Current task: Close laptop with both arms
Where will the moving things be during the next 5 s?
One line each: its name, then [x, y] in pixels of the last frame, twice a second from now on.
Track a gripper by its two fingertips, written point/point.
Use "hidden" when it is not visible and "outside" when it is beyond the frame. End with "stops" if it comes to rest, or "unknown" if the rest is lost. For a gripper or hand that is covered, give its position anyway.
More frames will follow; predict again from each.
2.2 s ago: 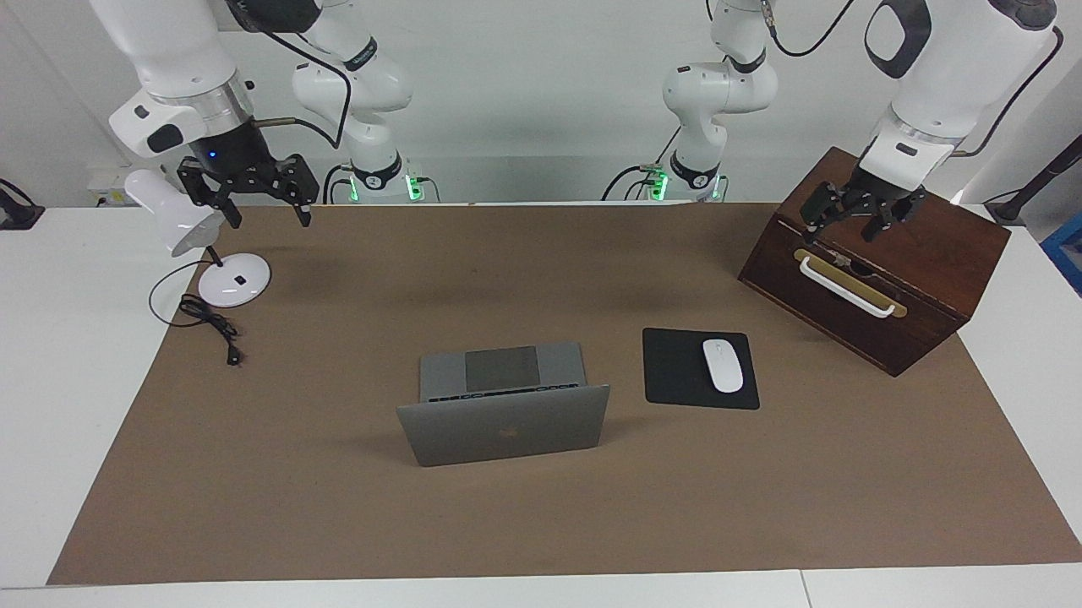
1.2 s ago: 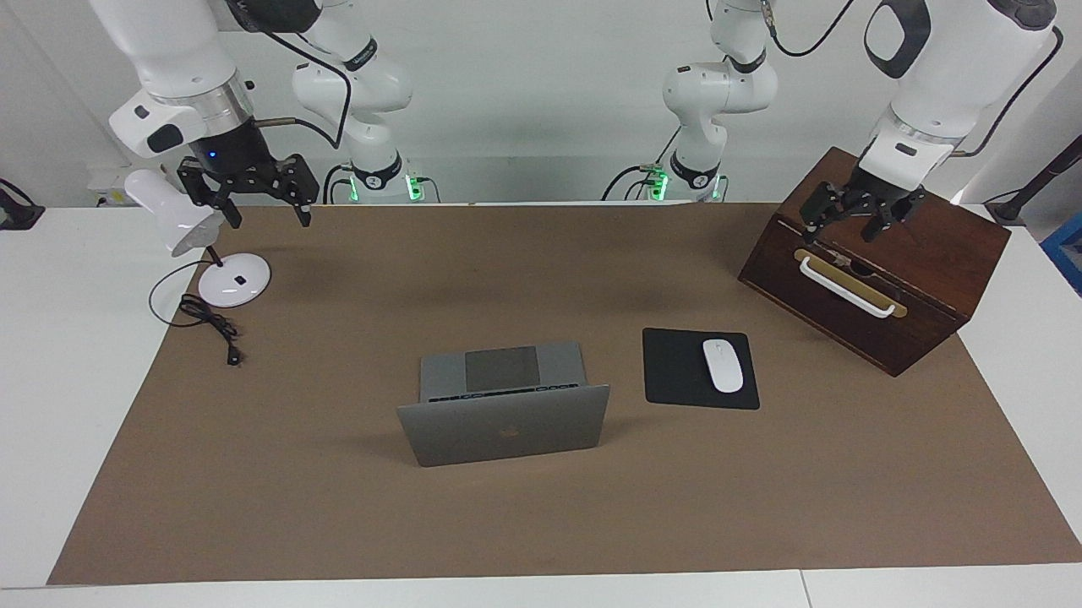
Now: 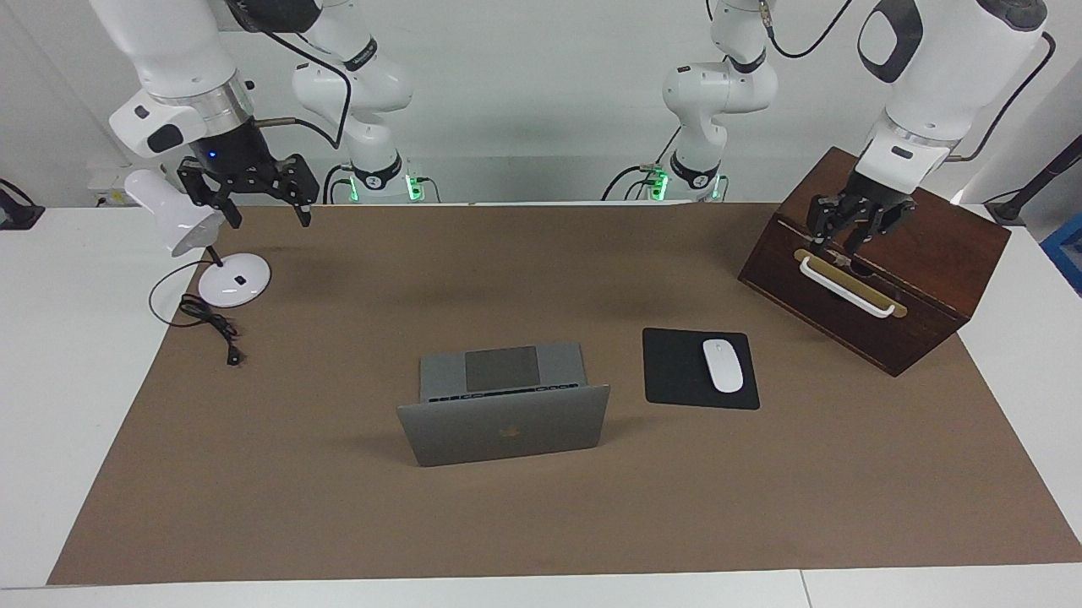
robot's left gripper: [818, 249]/[851, 247] [828, 253]/[828, 253] [794, 260]/[795, 259] [762, 263]/[762, 262] [725, 269]/[725, 269] [698, 292]/[697, 292] [658, 308]/[658, 308] [636, 326]/[635, 326] [608, 339]/[607, 339] [586, 343]/[586, 343] [582, 347]/[582, 347]
robot's right gripper: [240, 224]/[304, 223] [240, 224]/[304, 223] [240, 224]/[304, 223] [240, 224]/[304, 223] [240, 224]/[304, 223] [263, 231]/[287, 231] [274, 233]/[275, 233] [288, 244]/[289, 244] [329, 254]/[330, 254] [361, 274]/[361, 274] [388, 296]/[389, 296]

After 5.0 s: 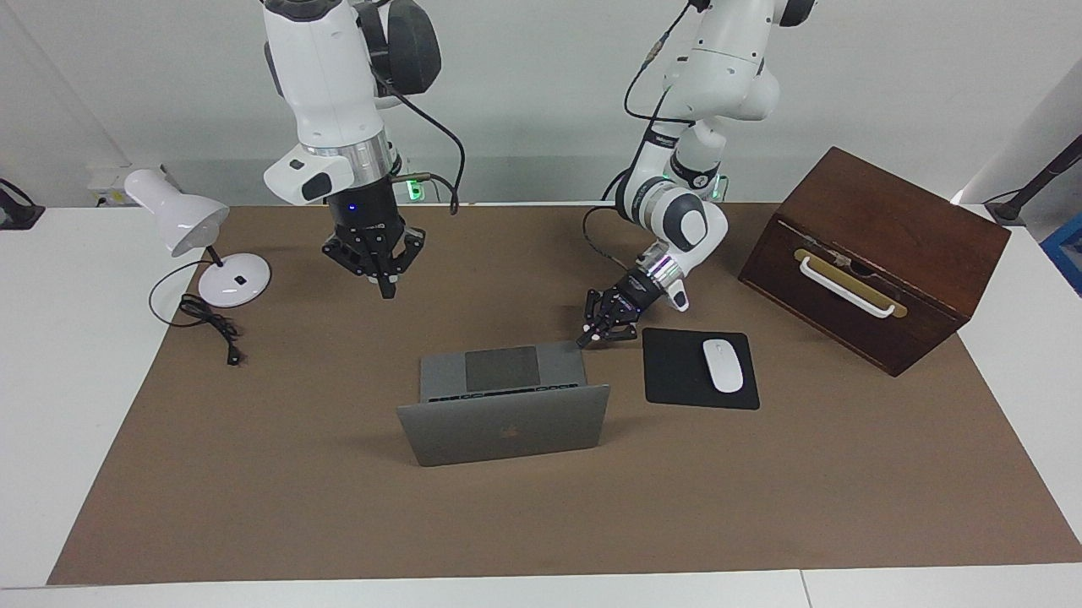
robot's right gripper: [388, 295]/[389, 295] [408, 309]/[408, 309] [424, 330]/[424, 330] [437, 354]/[437, 354] [452, 374]/[453, 374] [473, 395]/[473, 395] [485, 410]/[486, 410] [491, 426]/[492, 425] [489, 430]/[489, 430] [497, 430]/[498, 430] [503, 427]/[503, 426]

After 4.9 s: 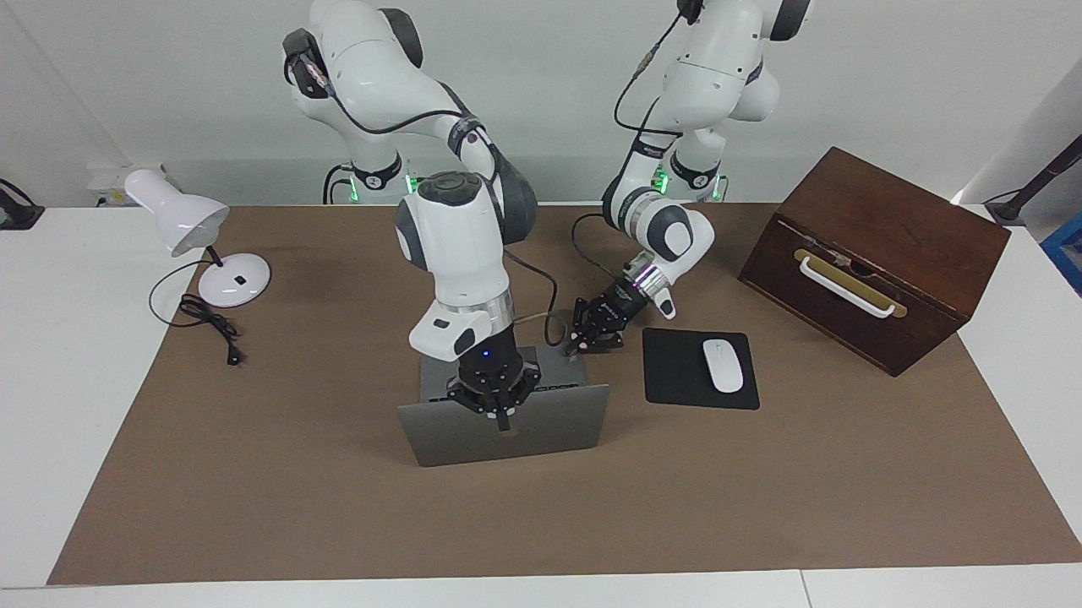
robot's right gripper: [502, 428]/[503, 428] [502, 422]/[503, 422] [505, 416]/[506, 416] [502, 411]/[503, 411] [507, 402]/[508, 402] [507, 399]/[507, 399] [505, 398]/[506, 398] stops

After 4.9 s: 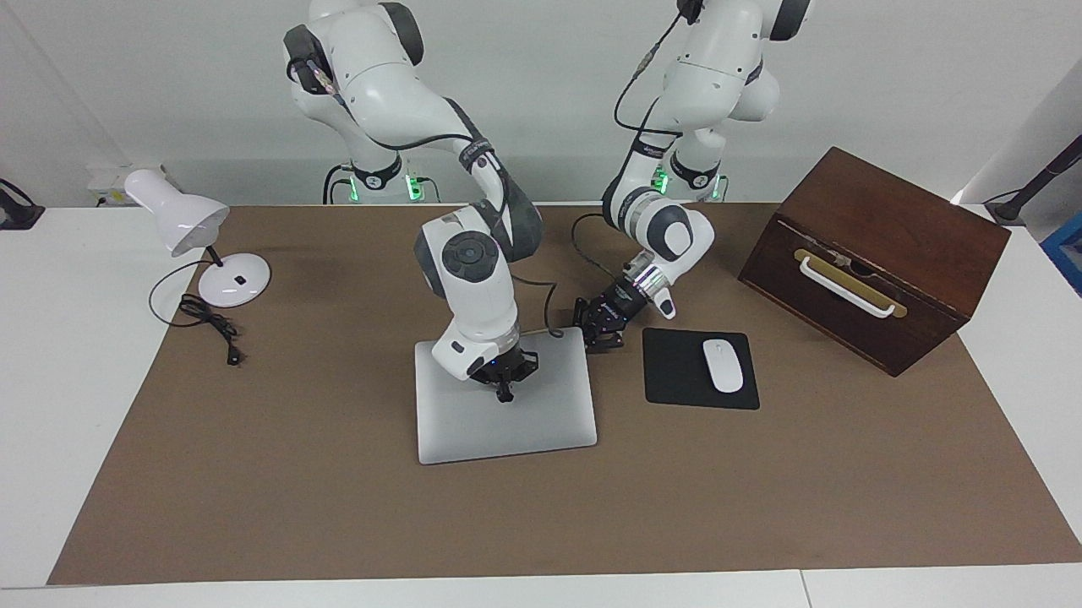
robot's left gripper: [569, 355]/[569, 355] [569, 355]/[569, 355] [569, 355]/[569, 355] [569, 355]/[569, 355] [569, 355]/[569, 355] [569, 355]/[569, 355] [569, 355]/[569, 355] [570, 355]/[570, 355] [577, 357]/[577, 357] [595, 358]/[595, 357] [615, 353]/[614, 353]
robot's right gripper: [505, 390]/[506, 390] [505, 389]/[505, 389] [504, 388]/[505, 388] [504, 388]/[504, 388] [505, 389]/[505, 389] [502, 389]/[503, 389] [495, 386]/[496, 386] [482, 384]/[482, 384] [455, 382]/[455, 382] [421, 363]/[422, 363] [392, 349]/[393, 349]

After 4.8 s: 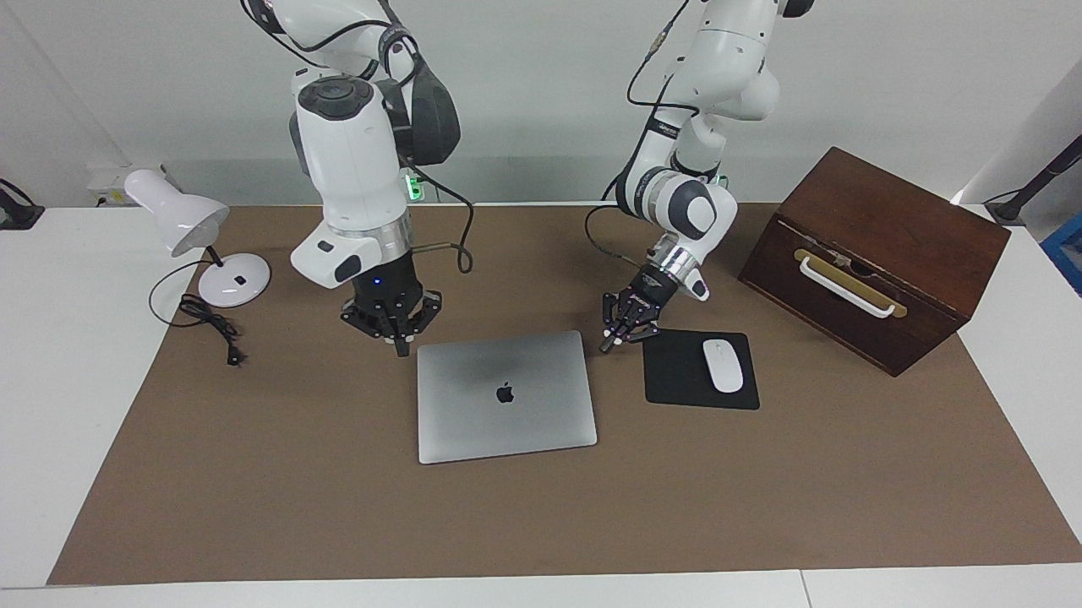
robot's left gripper: [606, 354]/[606, 354] [641, 346]/[640, 346] [692, 356]/[692, 356] [745, 368]/[745, 368] [803, 371]/[803, 371] [820, 345]/[820, 345] [834, 291]/[834, 291] [835, 233]/[836, 233] [827, 208]/[829, 207] [819, 225]/[837, 217] [831, 247]/[870, 229]
robot's right gripper: [402, 353]/[403, 353] [363, 333]/[364, 333] [335, 311]/[336, 311] [307, 282]/[308, 281] [297, 256]/[298, 256] [297, 238]/[298, 238] [272, 228]/[309, 226] [248, 220]/[314, 218] [239, 216]/[304, 216] stops

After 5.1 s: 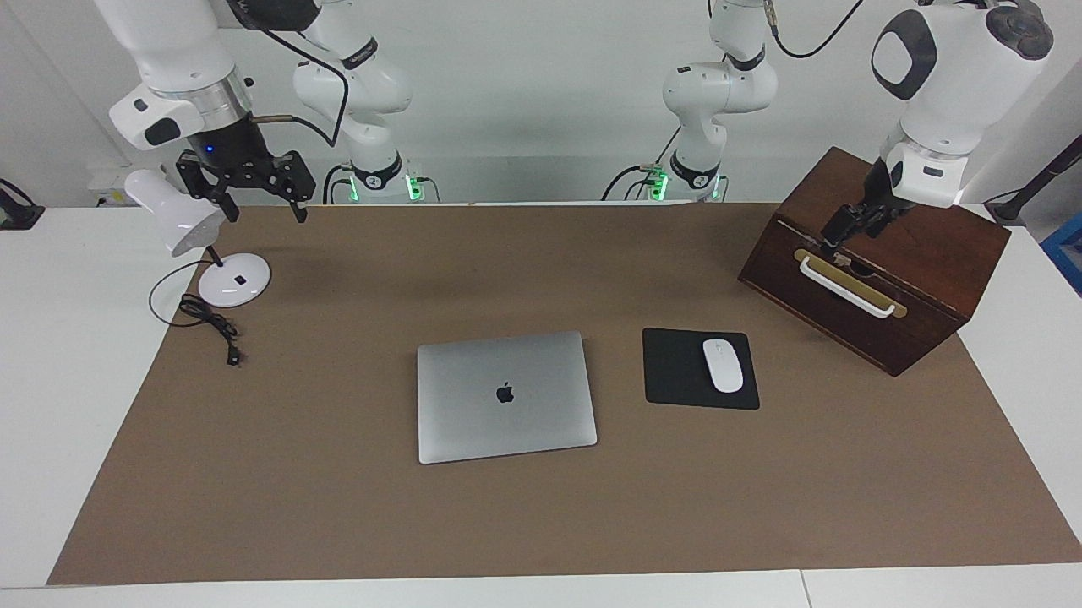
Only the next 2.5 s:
robot's left gripper: [831, 250]/[870, 232] [823, 260]/[866, 243] [816, 248]/[863, 235] [822, 239]/[874, 231] stops

